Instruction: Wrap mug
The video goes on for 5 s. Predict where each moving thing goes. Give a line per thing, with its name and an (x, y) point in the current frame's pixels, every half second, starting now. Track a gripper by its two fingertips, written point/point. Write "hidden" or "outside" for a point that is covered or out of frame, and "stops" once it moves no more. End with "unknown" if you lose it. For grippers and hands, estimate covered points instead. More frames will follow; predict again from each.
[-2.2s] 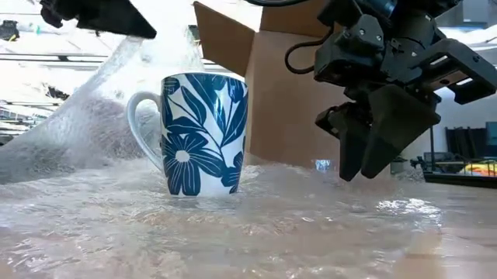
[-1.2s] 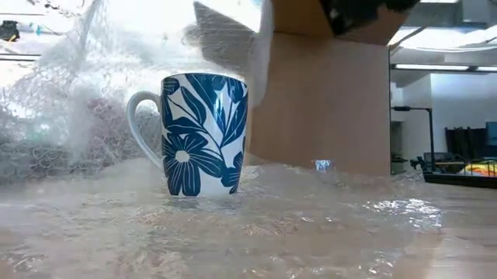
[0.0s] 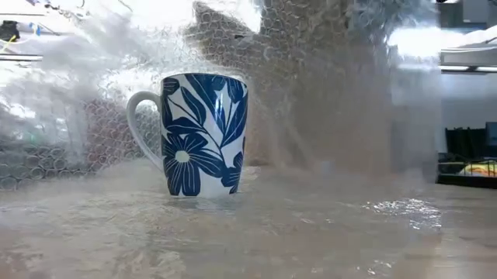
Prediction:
clear bubble wrap sheet: (217, 143) (190, 151) (194, 147) (214, 144) (233, 139) (233, 139) (233, 139) (197, 183) (189, 159) (198, 177) (198, 178)
left gripper: outside outside outside (176, 64)/(185, 51) (105, 110)/(117, 90) (80, 82)/(93, 64) (136, 66)/(154, 47) (133, 148)/(152, 127) (131, 150)/(155, 132) (159, 91)/(183, 56) (158, 83)/(181, 46)
right gripper: (351, 27)/(357, 29) (362, 39)/(368, 41) (332, 33)/(339, 35) (347, 90)/(354, 93) (332, 162)/(340, 164) (318, 173)/(325, 175) (320, 149)/(328, 151) (297, 173)/(305, 178) (280, 150)/(288, 151) (287, 81)/(294, 84) (300, 37)/(305, 38)

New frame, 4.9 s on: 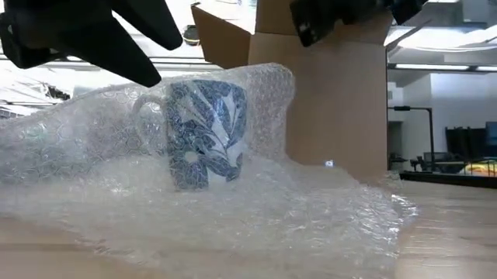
clear bubble wrap sheet: (198, 178) (198, 178) (196, 177) (188, 167) (186, 161) (198, 169) (201, 167) (207, 167) (214, 167) (217, 167) (217, 170)
left gripper: (157, 84)/(179, 47) (148, 86)/(170, 46) (77, 88)/(95, 43) (16, 86)/(30, 37) (37, 86)/(55, 36) (44, 82)/(65, 31) (54, 81)/(76, 30) (62, 82)/(85, 32) (70, 83)/(93, 35) (80, 82)/(103, 35) (93, 77)/(115, 32)
right gripper: (303, 44)/(308, 46) (276, 26)/(282, 27) (232, 52)/(238, 53) (209, 88)/(217, 90) (210, 91)/(217, 94) (202, 87)/(210, 89) (204, 94)/(213, 96) (206, 97)/(215, 99) (207, 99)/(217, 102) (213, 96)/(222, 98) (226, 84)/(234, 87)

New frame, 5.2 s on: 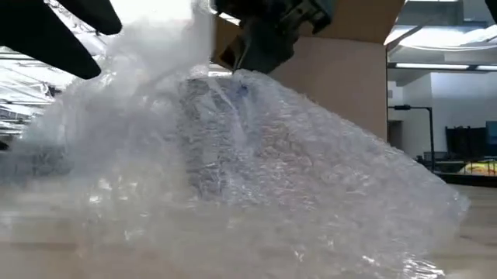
clear bubble wrap sheet: (217, 170) (241, 155) (264, 139) (248, 163) (205, 151) (175, 143) (166, 143) stops
blue and white floral mug: (211, 135) (220, 133) (229, 130) (210, 134) (210, 131) (207, 130) (203, 133) stops
left gripper: (98, 75)/(120, 30) (138, 74)/(162, 42) (179, 73)/(205, 54) (165, 68)/(189, 42) outside outside outside outside outside outside outside
right gripper: (231, 79)/(238, 82) (234, 90)/(242, 93) (237, 101)/(246, 103) (217, 53)/(224, 54) (208, 79)/(217, 81) (199, 95)/(208, 97) (200, 81)/(209, 83) (193, 56)/(201, 59) (191, 55)/(199, 57) (201, 68)/(210, 71) (211, 82)/(220, 84)

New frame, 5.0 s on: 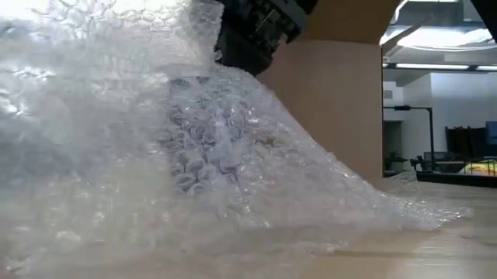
clear bubble wrap sheet: (163, 143) (163, 143) (160, 140) (160, 141) (162, 142) (162, 144) (180, 145) (204, 152) (212, 164) (211, 169) (213, 163)
blue and white floral mug: (202, 134) (202, 134) (203, 133) (203, 133) (202, 134) (201, 134) (201, 129) (210, 130) stops
right gripper: (211, 82)/(220, 84) (217, 74)/(226, 77) (207, 89)/(216, 91) (201, 71)/(209, 73) (197, 44)/(205, 46) (188, 38)/(196, 40) (184, 95)/(193, 98) (199, 98)/(208, 100) (213, 92)/(222, 94) (222, 92)/(231, 94) (212, 91)/(221, 93)

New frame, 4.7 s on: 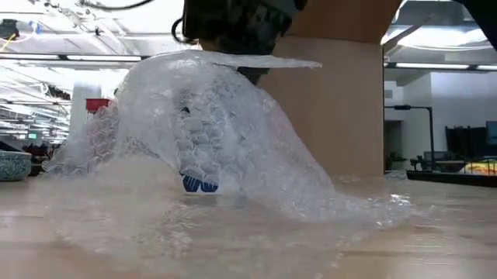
clear bubble wrap sheet: (211, 169) (214, 159) (204, 167) (192, 157) (167, 151) (167, 151) (167, 151) (171, 151) (177, 155) (190, 139) (185, 147)
blue and white floral mug: (210, 136) (212, 132) (208, 136) (207, 136) (207, 136) (208, 136) (208, 136) (211, 134) (208, 136) (221, 130) (215, 133)
right gripper: (224, 95)/(233, 98) (204, 88)/(214, 91) (215, 78)/(225, 80) (210, 71)/(219, 73) (197, 90)/(207, 92) (198, 89)/(207, 92) (198, 89)/(208, 91) (203, 88)/(212, 91) (211, 56)/(219, 58) (216, 87)/(225, 89) (221, 82)/(230, 84)

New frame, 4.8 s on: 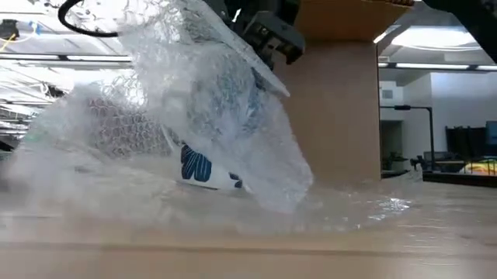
clear bubble wrap sheet: (186, 139) (182, 159) stops
blue and white floral mug: (220, 130) (208, 137) stops
open cardboard box: (304, 88) (309, 88) (313, 88) (317, 88) (318, 88) (318, 88) (317, 85) (319, 88) stops
right gripper: (217, 88)/(227, 91) (227, 73)/(235, 75) (239, 59)/(246, 62) (245, 50)/(252, 53) (232, 61)/(239, 63) (229, 69)/(236, 72) (231, 70)/(238, 73) (214, 57)/(222, 59) (211, 54)/(218, 57) (214, 55)/(221, 58) (217, 56)/(225, 58)

